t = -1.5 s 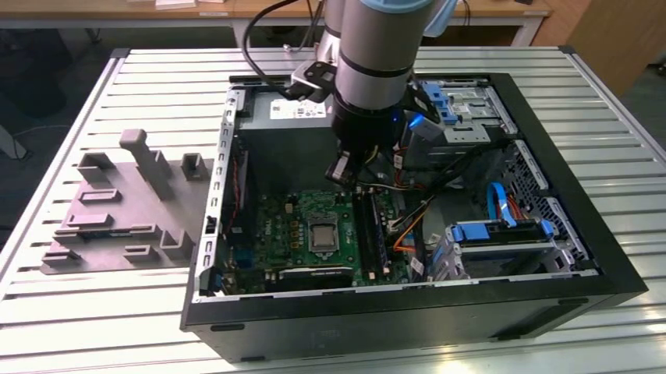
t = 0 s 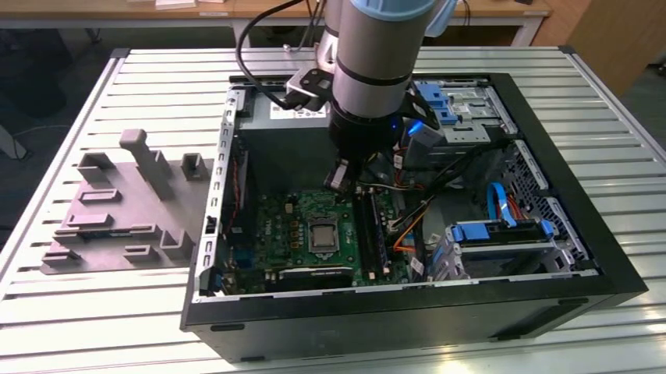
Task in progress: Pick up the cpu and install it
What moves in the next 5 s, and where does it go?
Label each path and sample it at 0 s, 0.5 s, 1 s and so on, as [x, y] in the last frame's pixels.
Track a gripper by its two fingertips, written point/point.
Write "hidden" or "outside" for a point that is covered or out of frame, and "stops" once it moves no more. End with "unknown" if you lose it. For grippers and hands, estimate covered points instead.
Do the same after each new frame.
gripper: [349, 197]/[349, 198] [349, 197]/[349, 198] [349, 198]/[349, 198] [349, 198]/[349, 198] [349, 199]/[348, 199] [349, 201]/[349, 201] [349, 201]/[349, 201] [349, 201]/[349, 202] [348, 203]/[348, 203] [348, 208]/[348, 209] [349, 212]/[349, 212]

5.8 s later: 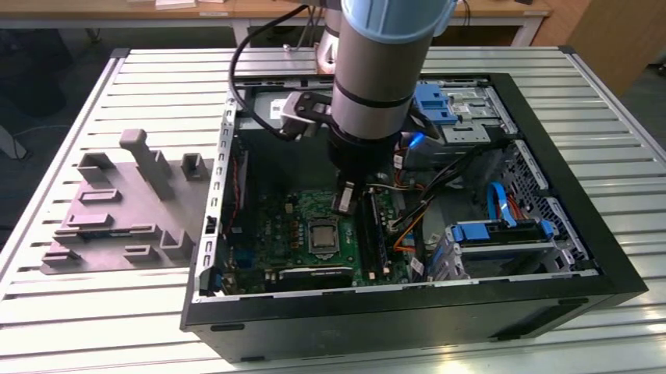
gripper: [349, 215]/[349, 215] [349, 218]/[349, 218] [349, 219]/[349, 220] [349, 221]/[349, 221] [349, 222]/[349, 222] [349, 227]/[349, 227] [350, 229]/[350, 229] [349, 232]/[349, 232] [349, 234]/[349, 235] stops

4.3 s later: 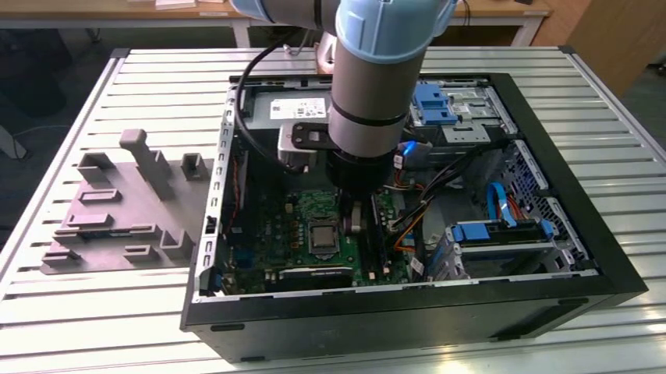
gripper: [350, 235]/[350, 235] [350, 237]/[350, 237] [351, 238]/[351, 239] [350, 240]/[350, 240] [350, 240]/[350, 241] [350, 242]/[350, 242] [350, 243]/[350, 244] [350, 244]/[350, 245] stops

